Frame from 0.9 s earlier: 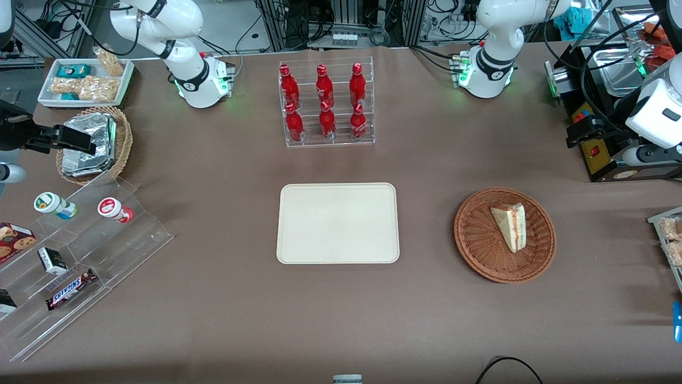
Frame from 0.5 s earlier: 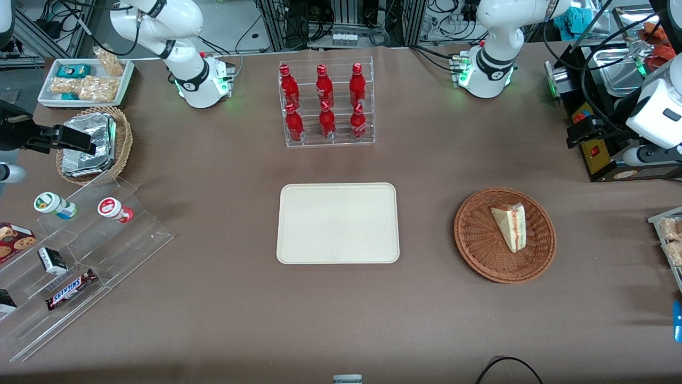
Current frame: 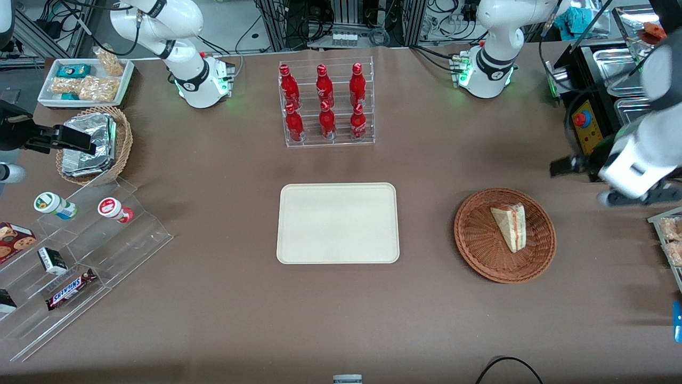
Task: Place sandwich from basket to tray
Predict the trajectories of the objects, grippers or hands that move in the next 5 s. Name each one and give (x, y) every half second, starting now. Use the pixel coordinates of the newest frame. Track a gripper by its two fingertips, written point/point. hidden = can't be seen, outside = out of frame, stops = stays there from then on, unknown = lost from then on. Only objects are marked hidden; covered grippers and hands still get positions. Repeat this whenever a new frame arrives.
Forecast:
triangular sandwich: (510, 226) (510, 226) (510, 226) (510, 226) (510, 226) (509, 227) (431, 225) (398, 224) (370, 224) (342, 223) (340, 223)
gripper: (553, 174)/(591, 170) (518, 213)/(548, 205) (505, 223)/(532, 215) (501, 223)/(527, 215) (501, 222)/(525, 213) (506, 220)/(513, 217) (432, 212)/(438, 212) (359, 204)/(364, 204) (337, 214)/(343, 213) (331, 224)/(354, 221) (415, 213)/(451, 203)

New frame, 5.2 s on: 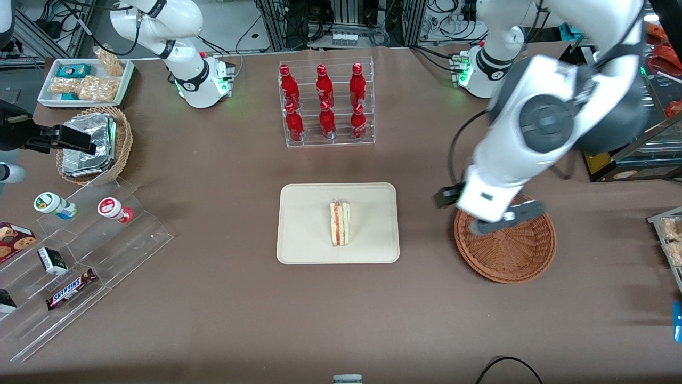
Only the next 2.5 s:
gripper: (449, 203)/(486, 191) (475, 188)/(513, 172) (528, 163)/(567, 147) (567, 133)/(608, 120) (569, 132)/(610, 119) (575, 129)/(617, 120)

